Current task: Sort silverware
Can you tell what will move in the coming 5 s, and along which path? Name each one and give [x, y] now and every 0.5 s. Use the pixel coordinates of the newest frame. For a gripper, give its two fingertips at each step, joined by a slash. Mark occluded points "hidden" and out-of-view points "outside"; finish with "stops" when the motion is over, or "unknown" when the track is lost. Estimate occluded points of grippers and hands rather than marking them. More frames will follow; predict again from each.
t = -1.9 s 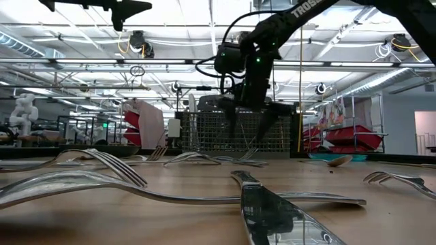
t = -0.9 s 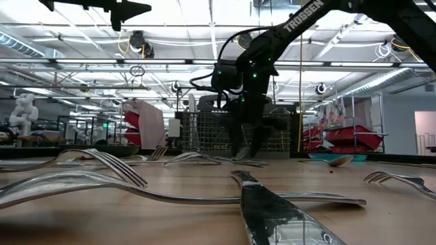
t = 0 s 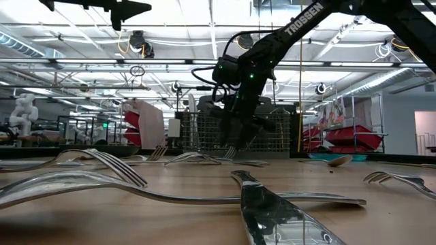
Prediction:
silver fork: [222, 157] [222, 157] [222, 157] [222, 157] [222, 157] [229, 158] [235, 158] stops
robot's left gripper: [151, 7]/outside [151, 7]/outside [166, 92]/[174, 83] [195, 128]/[206, 124] [205, 152]/[216, 153] [210, 166]/[211, 166] [218, 125]/[218, 125] [207, 78]/[207, 77] [184, 27]/[185, 26] [179, 32]/[179, 31] [179, 32]/[179, 31]
robot's right gripper: [222, 144]/[235, 147] [228, 147]/[228, 147] [250, 50]/[252, 51] outside/[327, 5] outside/[331, 1] outside outside [268, 67]/[280, 68] [240, 126]/[261, 126] [232, 136]/[253, 141] [239, 146]/[259, 151]

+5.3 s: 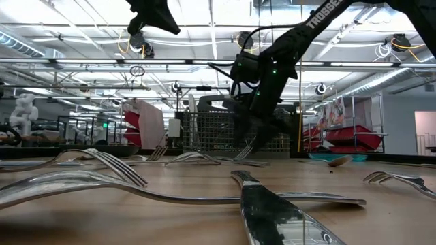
silver fork: [235, 156] [252, 123] [268, 90] [279, 66] [280, 60] [272, 79] [266, 95] [260, 109] [255, 124] [254, 129] [254, 129]
robot's left gripper: [178, 33]/[179, 32] [178, 33]/[179, 32] [178, 33]/[179, 32] [184, 4]/[184, 3] outside outside outside outside outside outside outside
robot's right gripper: [235, 145]/[250, 151] [245, 149]/[245, 149] [265, 87]/[265, 87] [309, 35]/[309, 35] [292, 32]/[292, 32] [281, 54]/[281, 54] [270, 70]/[270, 70] [264, 91]/[264, 91] [260, 95]/[260, 94] [261, 72]/[263, 70] [268, 16]/[262, 26]

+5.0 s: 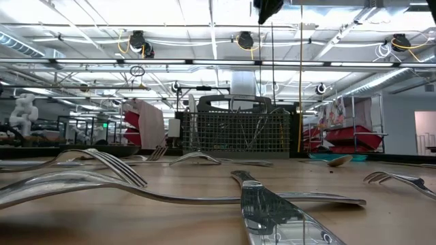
silver fork: [195, 159] [195, 159] [195, 159] [195, 159] [203, 154] [220, 118] [257, 37] [275, 39] [265, 65] [257, 91] [256, 100]
silver fork: [232, 161] [232, 161] [232, 161] [232, 161] [227, 161] [223, 161] stops
robot's right gripper: [268, 16]/[262, 26] [215, 80]/[210, 81] [205, 131]/[202, 130] [203, 160]/[202, 157] [206, 164]/[206, 164] [192, 88]/[192, 88] [254, 20]/[254, 20] [280, 23]/[280, 23] [266, 51]/[266, 51] [259, 71]/[259, 71] [258, 84]/[258, 84]

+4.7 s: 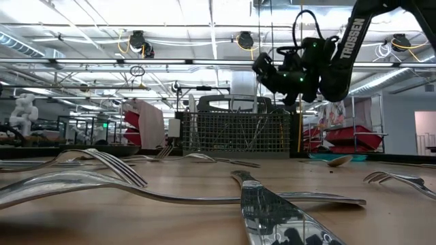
silver fork: [256, 99] [256, 101] [256, 105] [255, 112] [255, 118] [254, 125] stops
robot's right gripper: [259, 77]/[259, 77] [257, 83]/[258, 84] [256, 81]/[259, 86] [254, 84]/[259, 89] [255, 49]/[259, 56] [301, 65]/[308, 71] [372, 104]/[377, 114] outside outside outside outside

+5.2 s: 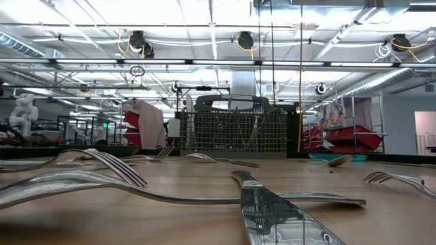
silver spoon: hidden hidden hidden [347, 167] [345, 167] [345, 167] [345, 167] [345, 167] [345, 167] [318, 131] [290, 94]
silver fork: [409, 184] [409, 184] [409, 184] [398, 185] [391, 186] stops
robot's right gripper: outside outside outside [369, 172]/[383, 172] [324, 128]/[337, 129] [339, 133]/[328, 130] [351, 159]/[338, 157] [365, 160]/[348, 159] [368, 178]/[352, 174] [365, 175]/[365, 175] [304, 97]/[304, 97]

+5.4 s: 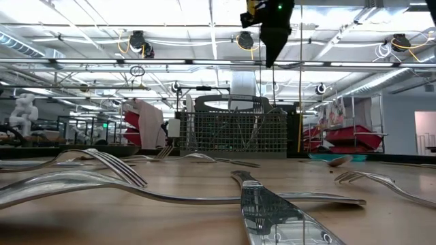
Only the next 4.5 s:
silver spoon: [268, 65] [244, 75] [230, 84] [226, 109] [223, 124] [221, 126] stops
robot's left gripper: outside outside outside outside outside outside outside outside [157, 77]/[154, 75] [153, 120]/[147, 119]
robot's right gripper: [270, 66]/[270, 66] [253, 71]/[253, 71] [238, 78]/[238, 78] [241, 96]/[241, 96] [240, 102]/[240, 102] [239, 105]/[236, 103] [238, 94]/[230, 87] [249, 30]/[248, 20] outside outside

